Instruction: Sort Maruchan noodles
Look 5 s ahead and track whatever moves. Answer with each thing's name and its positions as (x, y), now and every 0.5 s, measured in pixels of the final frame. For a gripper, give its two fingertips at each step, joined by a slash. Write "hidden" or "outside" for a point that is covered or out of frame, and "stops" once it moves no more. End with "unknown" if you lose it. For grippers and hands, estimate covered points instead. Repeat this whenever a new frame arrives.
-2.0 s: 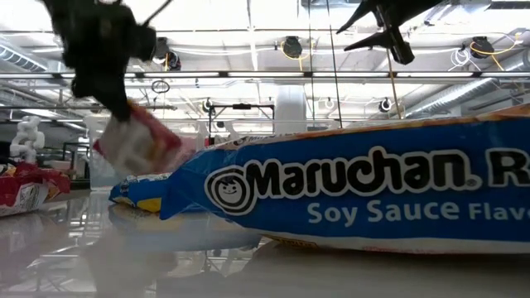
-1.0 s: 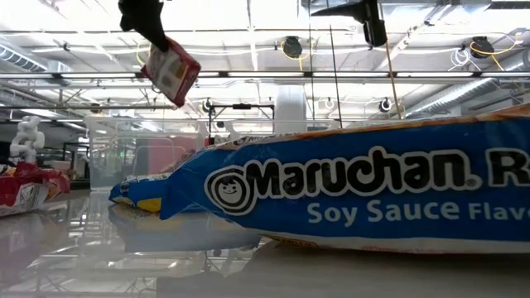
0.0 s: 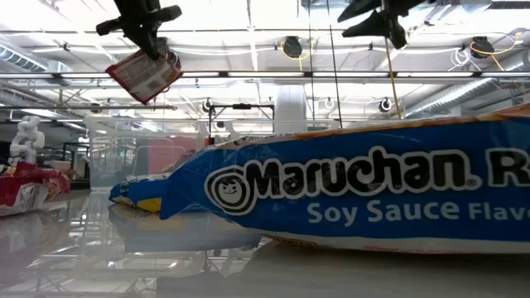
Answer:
dark red ramen packet: (145, 75) (160, 105) (161, 142) (147, 164) stops
robot's left gripper: (156, 59)/(157, 59) (170, 89)/(170, 89) (173, 117)/(175, 116) (194, 107)/(202, 98) (210, 61)/(213, 48) (180, 46)/(183, 30) (151, 60)/(153, 43) (145, 56)/(148, 37) (139, 64)/(143, 47) (131, 66)/(134, 49) (130, 65)/(134, 48)
robot's right gripper: (338, 22)/(343, 34) (358, 18)/(359, 33) (360, 22)/(361, 36) (347, 19)/(351, 33) outside/(342, 15) (294, 1)/(300, 23) (307, 32)/(319, 50) (358, 59)/(359, 76) (411, 92)/(400, 112) (420, 137)/(406, 153) (418, 162)/(409, 174)

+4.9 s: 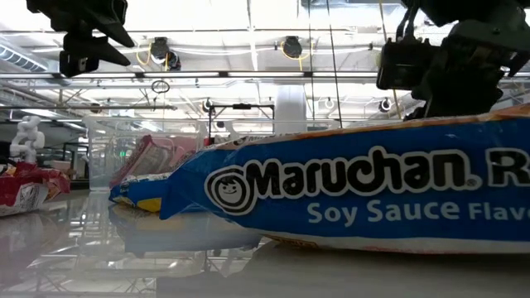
pink ramen packet: hidden hidden hidden (314, 123) (324, 92) (341, 73) (348, 79) (357, 94) (360, 125) (364, 136) hidden
robot's left gripper: (130, 65)/(133, 48) (131, 68)/(136, 51) (142, 86)/(149, 71) (153, 101)/(160, 88) (153, 103)/(161, 90) (155, 103)/(162, 91) (155, 104)/(164, 91) (159, 104)/(170, 92) (164, 112)/(176, 101) (187, 113)/(199, 99) (185, 112)/(195, 98)
robot's right gripper: (418, 157)/(409, 171) (429, 177)/(415, 187) (424, 184)/(419, 188) (376, 125)/(376, 125) (337, 41)/(337, 41) (336, 30)/(336, 30) (348, 45)/(348, 45) (356, 63)/(356, 63) (361, 99)/(361, 99) (365, 110)/(366, 111) (377, 106)/(381, 109)

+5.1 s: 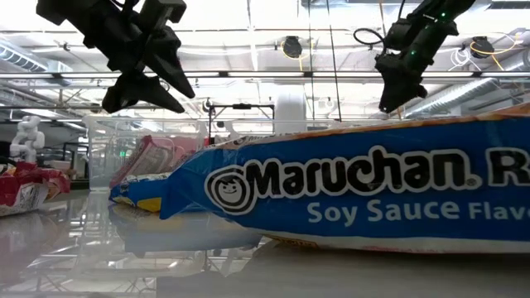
blue and yellow ramen packet: (161, 192) (161, 192) (161, 192) (161, 192) (161, 192) (161, 192) (161, 192) (161, 192) (162, 192) (167, 188) (184, 167)
robot's left gripper: (184, 112)/(193, 97) (178, 111)/(187, 95) (171, 108)/(179, 89) (172, 111)/(178, 95) (168, 108)/(174, 91) (148, 101)/(151, 80) (147, 109)/(150, 90) (105, 142)/(92, 135) (126, 178)/(109, 177) (137, 203)/(113, 209) (148, 191)/(142, 191)
robot's right gripper: (379, 106)/(384, 110) (354, 96)/(361, 100) (354, 129)/(355, 129) (360, 133)/(360, 133) (353, 135)/(354, 135) (360, 142)/(361, 142) (369, 100)/(369, 100) (360, 44)/(360, 44) (323, 0)/(323, 1) outside (345, 7)/(345, 8)

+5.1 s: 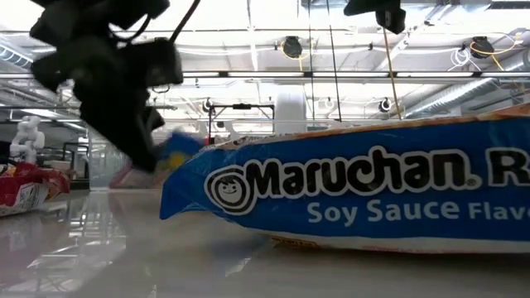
blue and yellow ramen packet: (187, 163) (252, 108) (270, 64) (281, 31) (279, 15) (278, 3) (280, 8) (286, 18) (293, 32) (288, 56) (274, 86)
robot's left gripper: (155, 173)/(154, 172) (226, 85)/(226, 85) (263, 35)/(264, 34) outside outside outside outside outside (268, 21)/(271, 2) (246, 53)/(252, 38) (241, 44)/(245, 26)
robot's right gripper: (347, 14)/(347, 14) (345, 19)/(345, 19) (339, 9)/(338, 13) outside/(319, 17) outside/(314, 9) outside outside/(282, 13) outside/(285, 4) (293, 18)/(293, 30) (292, 48)/(293, 57) (270, 76)/(273, 84)

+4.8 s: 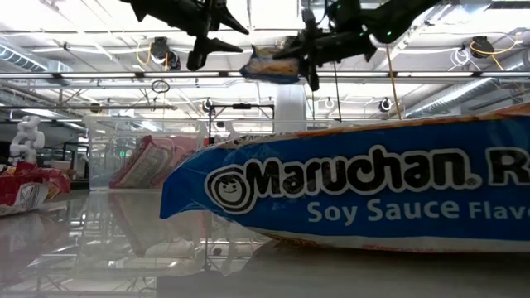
blue and yellow ramen packet: (274, 65) (273, 117) (269, 136) hidden hidden hidden hidden hidden hidden hidden hidden
robot's left gripper: (242, 50)/(248, 33) (238, 45)/(241, 27) (226, 54)/(229, 36) (221, 47)/(223, 29) (200, 59)/(201, 41) (199, 63)/(200, 46) (199, 62)/(201, 44) (203, 49)/(209, 29) (196, 40)/(206, 19) (224, 26)/(234, 2) (233, 43)/(243, 21)
robot's right gripper: (275, 58)/(277, 66) (273, 107)/(276, 114) (270, 124)/(275, 132) (274, 130)/(283, 139) (276, 89)/(283, 101) (307, 35)/(314, 54) (390, 32)/(386, 56) (461, 90)/(444, 117) (508, 121)/(477, 155) (507, 158)/(478, 186) (513, 183)/(499, 201)

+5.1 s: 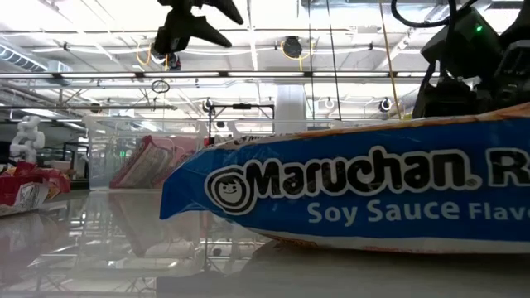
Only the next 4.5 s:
red-orange ramen packet: hidden hidden hidden (331, 151) (333, 149) (333, 120) (306, 48) (296, 15) (297, 9) (298, 2)
robot's left gripper: (231, 46)/(242, 24) (231, 46)/(242, 24) (286, 91)/(300, 68) (302, 149)/(323, 115) (323, 135)/(328, 126) (322, 101)/(322, 101) (293, 11)/(293, 11) outside outside outside
robot's right gripper: (507, 183)/(498, 196) (409, 161)/(409, 162) (356, 145)/(356, 145) (346, 127)/(346, 127) (340, 124)/(340, 124) (333, 95)/(333, 101) (338, 20)/(335, 43) outside outside outside

